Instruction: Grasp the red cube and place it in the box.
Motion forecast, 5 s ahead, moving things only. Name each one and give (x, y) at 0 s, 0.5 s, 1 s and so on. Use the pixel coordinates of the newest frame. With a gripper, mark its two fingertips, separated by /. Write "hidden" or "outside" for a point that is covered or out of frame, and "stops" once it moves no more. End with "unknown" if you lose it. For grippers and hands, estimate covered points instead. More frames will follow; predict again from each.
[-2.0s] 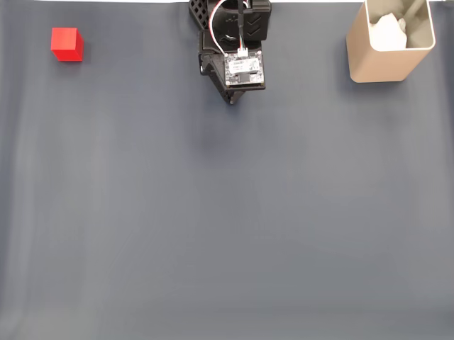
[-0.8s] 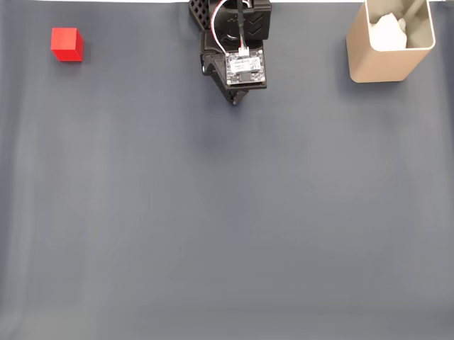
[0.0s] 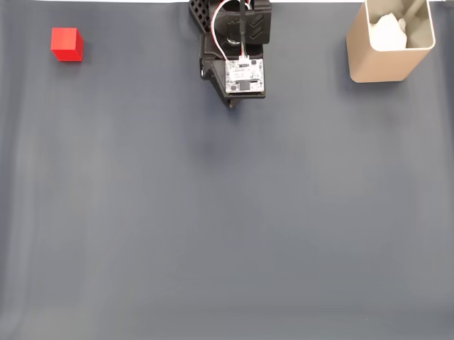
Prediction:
black robot gripper: (230, 107)/(233, 108) (238, 125)/(243, 125) (234, 127)/(240, 127) (195, 124)/(201, 127) (139, 112)/(144, 116) (84, 79)/(85, 83) (46, 48)/(46, 52) (48, 25)/(48, 29) (59, 7)/(58, 13) (62, 3)/(58, 41) (60, 2)/(51, 58)

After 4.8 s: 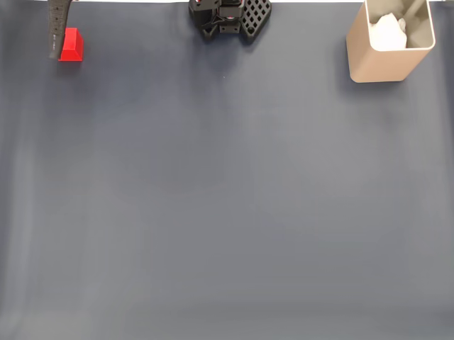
black robot gripper: (62, 2)/(54, 58) (58, 3)/(47, 59) (58, 13)/(47, 71) (54, 21)/(39, 81) (45, 17)/(26, 76) (40, 13)/(16, 69) (49, 17)/(27, 70) (59, 20)/(39, 71) (62, 23)/(42, 73) (66, 28)/(45, 79) (66, 31)/(44, 82)

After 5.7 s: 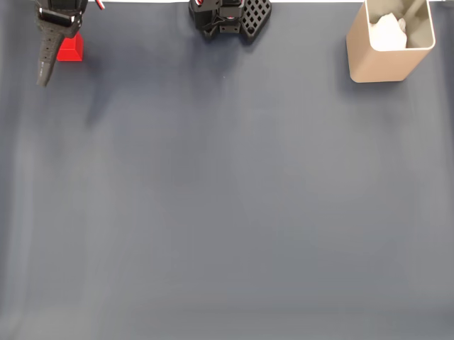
red cube: (67, 45) (68, 45) (68, 47) (68, 48) (68, 49) (68, 51) (68, 54) (68, 58) (63, 73) (81, 107) (134, 138)
black robot gripper: (65, 34)/(41, 86) (65, 35)/(39, 87) (65, 37)/(39, 89) (65, 39)/(40, 92) (65, 40)/(44, 93) (66, 41)/(56, 83) (67, 43)/(63, 69) (67, 49)/(66, 75) (61, 66)/(66, 93) (75, 102)/(93, 126) (121, 135)/(151, 155)

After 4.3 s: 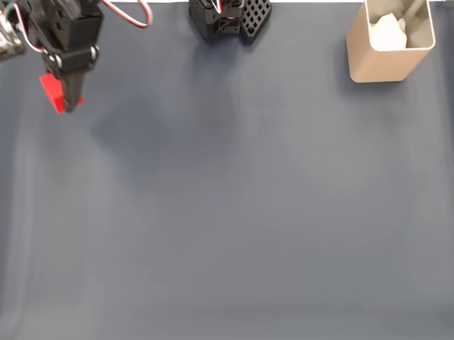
red cube: (61, 91) (112, 130) (166, 151) (233, 147) (300, 135) (351, 95) (394, 56) (411, 26) (414, 13) (418, 9) (417, 15)
black robot gripper: (57, 86)/(69, 112) (101, 125)/(128, 148) (151, 150)/(186, 164) (215, 152)/(254, 156) (281, 147)/(321, 138) (338, 110)/(369, 92) (388, 73)/(404, 48) (409, 44)/(415, 15) (413, 29)/(417, 3) (418, 24)/(420, 0) (419, 26)/(421, 1)

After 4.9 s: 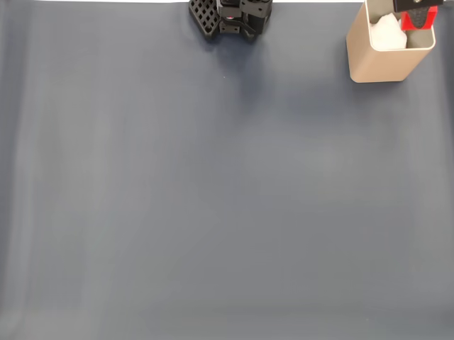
red cube: (419, 12) (408, 27) (397, 42) (385, 46) (381, 45) (381, 45) (381, 45) hidden (381, 45) stops
black robot gripper: (419, 27)/(421, 1) (417, 24)/(421, 0) (416, 22)/(420, 0) (415, 21)/(420, 0) (415, 21)/(419, 0) (413, 27)/(416, 13) (404, 47)/(405, 42) (366, 100)/(369, 98) (309, 134)/(313, 132) (248, 143)/(254, 142) (223, 126)/(229, 127)

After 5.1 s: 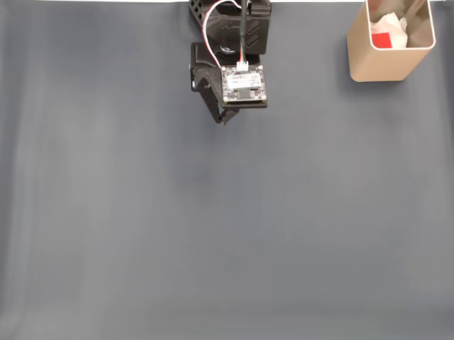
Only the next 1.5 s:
black robot gripper: (219, 123)/(224, 124) (219, 119)/(223, 120) (221, 110)/(224, 111) (222, 103)/(225, 103)

